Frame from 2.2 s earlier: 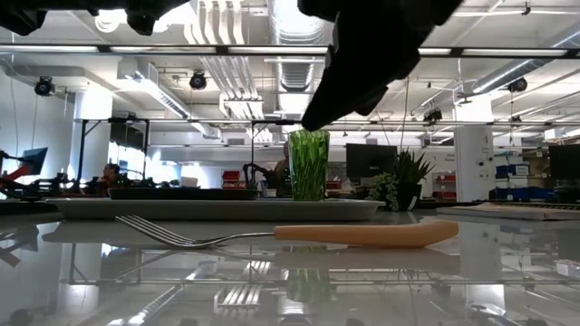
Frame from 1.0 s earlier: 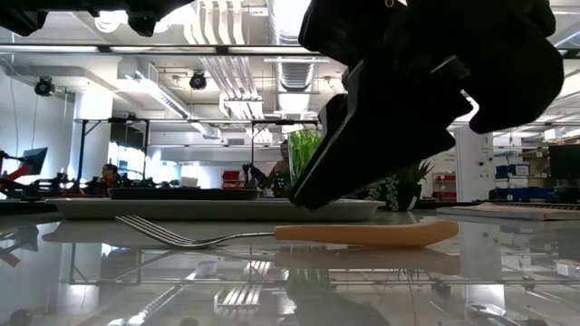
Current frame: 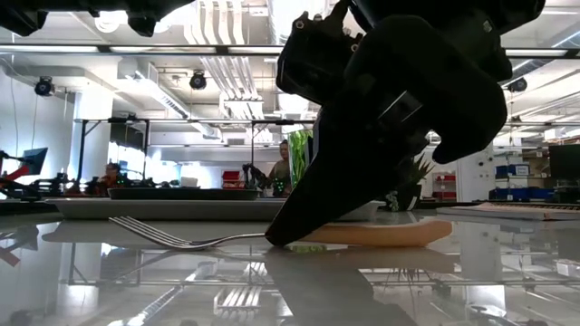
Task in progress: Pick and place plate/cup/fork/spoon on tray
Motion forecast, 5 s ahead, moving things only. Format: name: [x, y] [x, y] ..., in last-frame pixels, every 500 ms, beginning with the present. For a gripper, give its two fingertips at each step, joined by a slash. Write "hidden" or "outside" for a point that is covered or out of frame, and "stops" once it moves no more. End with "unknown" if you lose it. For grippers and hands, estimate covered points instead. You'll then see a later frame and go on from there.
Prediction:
metal fork with orange handle: [281, 234] [289, 205] [298, 177] [300, 163] [294, 173] [288, 183] hidden hidden hidden hidden hidden
robot's right gripper: [287, 234]/[286, 234] [277, 153]/[278, 154] [294, 151]/[296, 152] [296, 157]/[298, 158] [278, 173]/[280, 174] [286, 175]/[288, 176] [288, 198]/[290, 199] [282, 200]/[295, 204] [275, 170]/[295, 176] [289, 154]/[293, 154] [307, 199]/[307, 199]

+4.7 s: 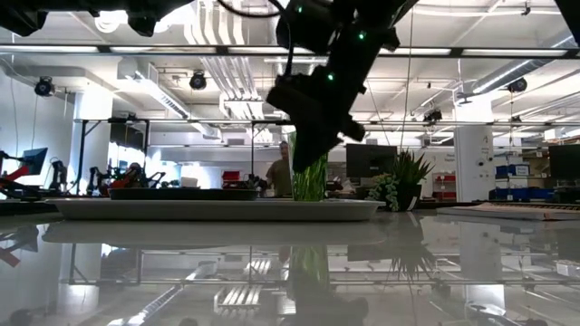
robot's right gripper: [299, 169]/[299, 169] [306, 209]/[306, 209] [303, 206]/[303, 206] [337, 193]/[337, 193] [339, 198]/[339, 198] [333, 203]/[333, 203] [337, 197]/[337, 197] [330, 203]/[330, 203] [325, 203]/[325, 203] [325, 203]/[325, 203] [319, 204]/[319, 204]

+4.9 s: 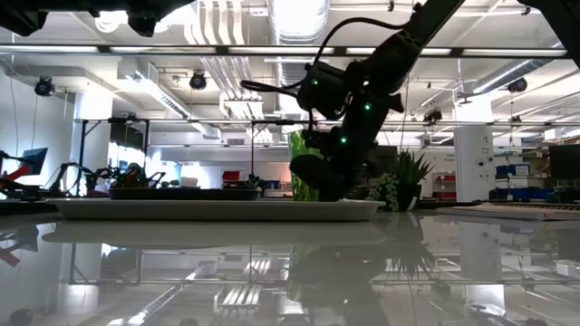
robot's left gripper: outside outside outside outside outside outside outside outside [138, 26]/[135, 24] [123, 40]/[122, 40] [121, 68]/[121, 68]
robot's right gripper: [323, 205]/[323, 205] [314, 199]/[314, 199] [330, 189]/[330, 189] [329, 208]/[329, 208] [323, 199]/[323, 199] [331, 202]/[331, 202] [327, 198]/[327, 198] [292, 96]/[292, 96] [352, 39]/[352, 39] [404, 52]/[404, 52] [438, 39]/[438, 39]

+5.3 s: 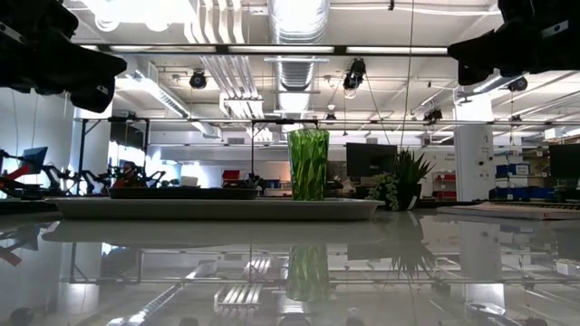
robot's left gripper: [122, 69]/[122, 69] [124, 79]/[124, 79] [125, 91]/[125, 91] [125, 105]/[125, 105] [125, 119]/[124, 119] [123, 130]/[123, 130] [122, 139]/[122, 139] [120, 146]/[120, 146] [119, 152]/[119, 152] stops
robot's right gripper: [447, 51]/[447, 51] [461, 49]/[461, 49] [476, 58]/[476, 58] [471, 80]/[471, 80] [469, 85]/[469, 85] stops

